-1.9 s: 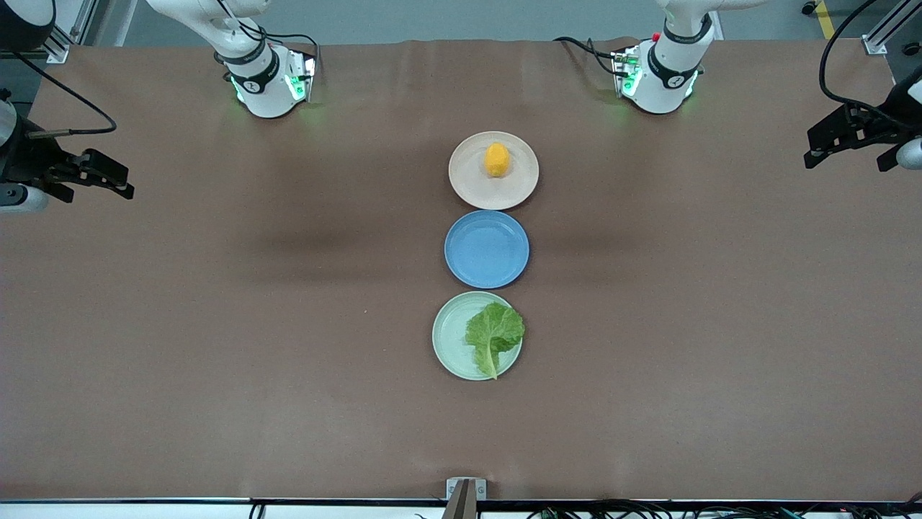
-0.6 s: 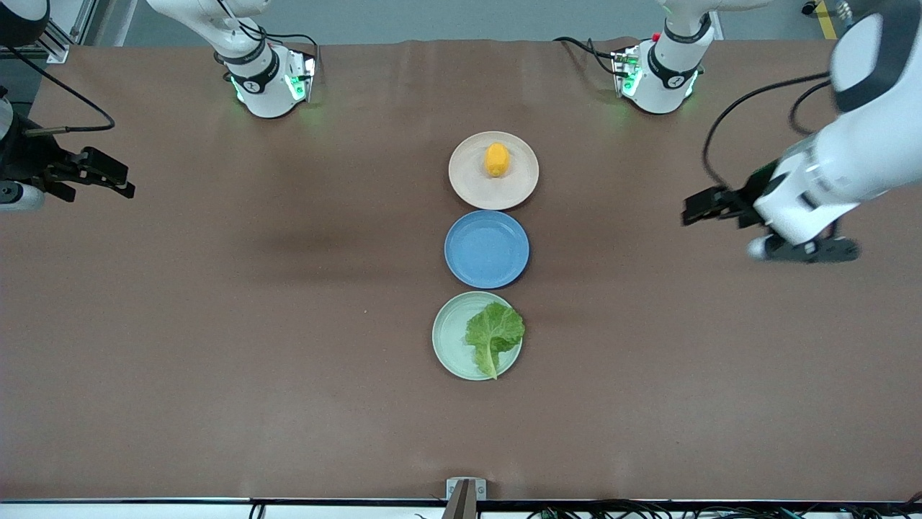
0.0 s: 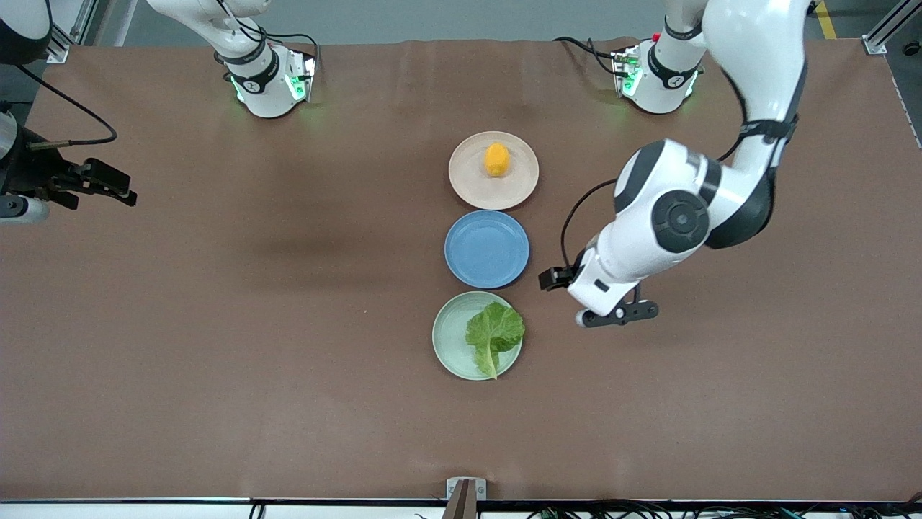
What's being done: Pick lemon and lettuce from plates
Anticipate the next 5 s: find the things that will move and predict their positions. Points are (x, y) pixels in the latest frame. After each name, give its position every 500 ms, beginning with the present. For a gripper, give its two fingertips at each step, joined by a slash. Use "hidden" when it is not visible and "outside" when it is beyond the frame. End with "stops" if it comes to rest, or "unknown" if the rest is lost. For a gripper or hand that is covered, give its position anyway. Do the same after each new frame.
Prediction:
yellow lemon: (496, 160) (496, 160) (496, 160) (496, 160) (496, 160) (496, 160) (496, 160) (497, 161) (499, 162) (496, 168) (460, 202)
robot's left gripper: (551, 285)/(595, 279) (528, 326)/(569, 320) (510, 333)/(547, 326) (507, 333)/(539, 328) (503, 330)/(528, 326) (503, 328)/(525, 325) (505, 332)/(525, 329) (509, 334)/(526, 332) (511, 334)/(523, 332) stops
robot's right gripper: (80, 204)/(133, 201) (113, 243)/(162, 241) (203, 225)/(249, 220) (348, 166)/(394, 172) (446, 140)/(487, 145) (470, 153)/(505, 160) (478, 150)/(512, 158) (484, 159)/(518, 166) (485, 160)/(517, 167) (485, 169)/(508, 175) (449, 200)/(477, 205)

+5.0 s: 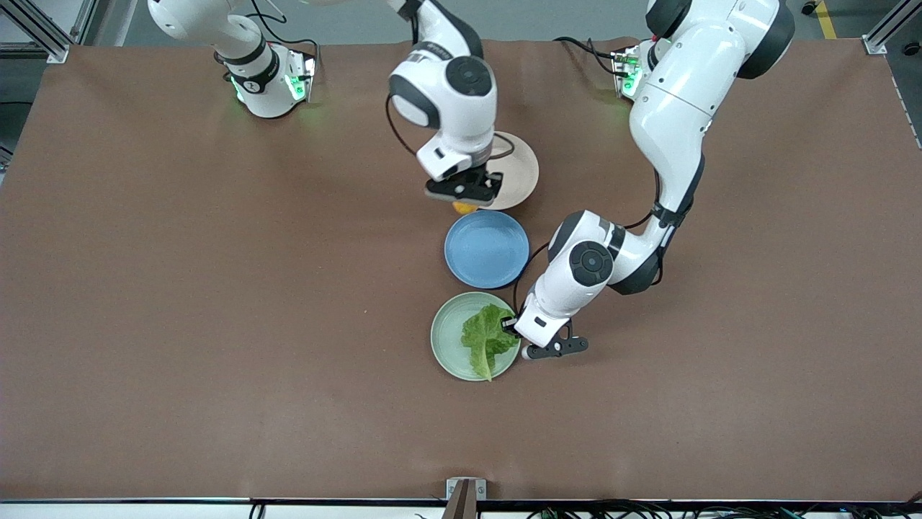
yellow lemon: (465, 199) (370, 254) (323, 265) (280, 272) (262, 274) stops
green lettuce leaf: (488, 337) (490, 339) (542, 318) (598, 296) (641, 281) (664, 275) (673, 267) stops
robot's left gripper: (517, 335)/(519, 335) (518, 336)/(519, 336) (523, 324)/(524, 324) (598, 294)/(599, 294) (665, 271)/(665, 271) (680, 265)/(680, 265) (686, 247)/(686, 247) (684, 239)/(699, 239) (716, 233)/(757, 234) (777, 224)/(826, 221) (833, 210)/(889, 205)
robot's right gripper: (453, 198)/(480, 202) (359, 255)/(387, 258) (266, 288)/(293, 287) (239, 285)/(264, 282) (252, 278)/(276, 275) (259, 275)/(283, 272) (255, 276)/(279, 273) (256, 275)/(280, 272) (249, 273)/(283, 268) (209, 272)/(248, 268) (165, 256)/(211, 253)

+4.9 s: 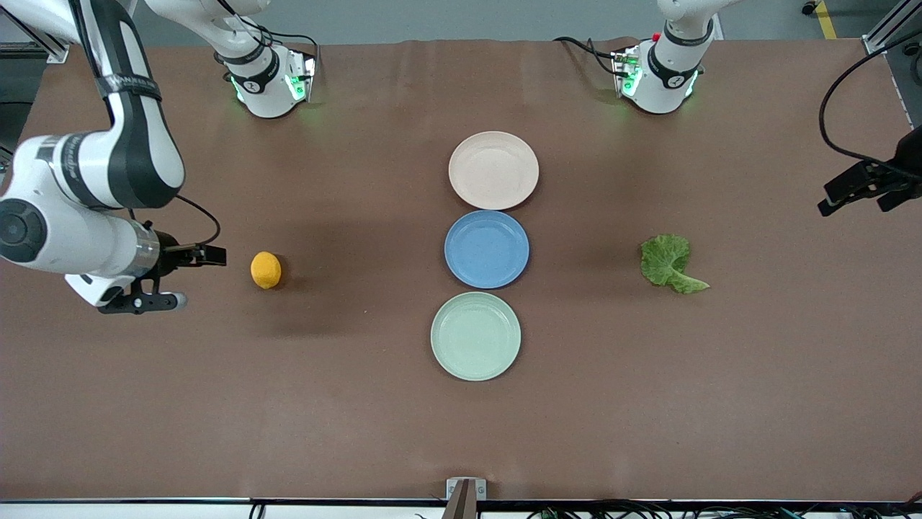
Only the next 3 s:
robot's left gripper: (824, 212)/(879, 207) (842, 209)/(899, 204) (840, 209)/(897, 205) (827, 205)/(882, 202) (836, 205)/(891, 201) (843, 191)/(899, 186) (835, 177)/(892, 167)
robot's right gripper: (175, 262)/(220, 259) (115, 239)/(168, 236) (99, 235)/(153, 233) (93, 226)/(146, 224) (92, 209)/(145, 207) (81, 189)/(136, 187) (76, 187)/(132, 185)

